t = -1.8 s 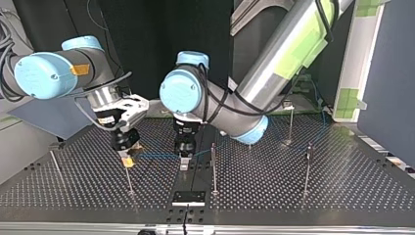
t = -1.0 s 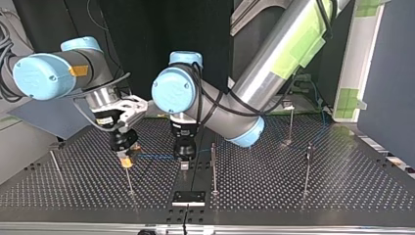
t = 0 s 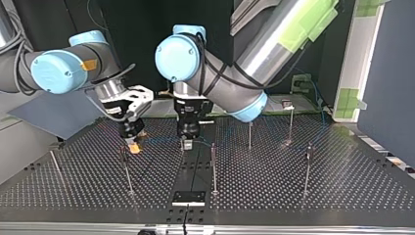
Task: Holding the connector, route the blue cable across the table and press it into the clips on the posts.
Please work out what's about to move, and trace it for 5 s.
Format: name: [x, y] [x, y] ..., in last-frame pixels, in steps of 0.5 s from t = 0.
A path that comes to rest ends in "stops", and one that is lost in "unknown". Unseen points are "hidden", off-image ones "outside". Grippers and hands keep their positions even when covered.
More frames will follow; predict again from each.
blue cable with connector: [253, 129] [252, 127] [251, 125] [251, 122] [250, 120] [249, 121] [247, 122] [245, 123] [244, 124] [242, 125] [239, 125]
robot's left gripper: [188, 147] [191, 138] [191, 126] [195, 112] [198, 97] [193, 101] [194, 116] [193, 132] [198, 135] [200, 135] [198, 126]
robot's right gripper: [140, 143] [140, 142] [144, 127] [152, 115] [157, 107] [149, 111] [144, 114] [142, 116] [140, 123] [135, 129] [132, 129]

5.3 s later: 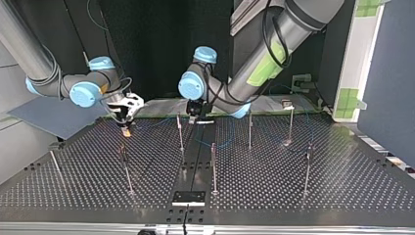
robot's left gripper: [192, 118] [184, 104] [164, 95] [162, 100] [161, 107] [156, 116] [156, 130] [155, 127] [161, 125] stops
robot's right gripper: [131, 129] [119, 134] stops

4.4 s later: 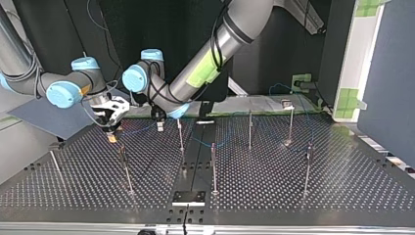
blue cable with connector: [232, 123] [232, 123] [232, 123] [228, 124] [221, 126] [215, 128] [214, 130] stops
robot's left gripper: [160, 126] [161, 122] [159, 123] [156, 126] [151, 129] [136, 137] [140, 145] [144, 157] [155, 169] [146, 163] [147, 151]
robot's right gripper: [117, 135] [117, 135] [117, 135] [113, 137] [101, 143] [82, 148] [79, 150] [82, 155] [82, 159] stops

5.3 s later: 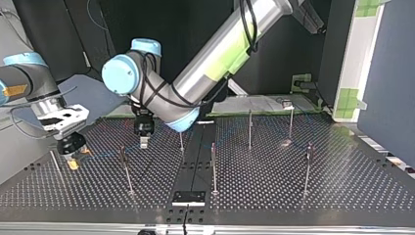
robot's left gripper: [144, 142] [139, 141] [141, 141] [154, 139] [162, 130] [173, 119] [178, 103] [190, 92] [196, 74] [201, 67] [201, 67]
robot's right gripper: [82, 159] [83, 159] [89, 159] [94, 158] stops

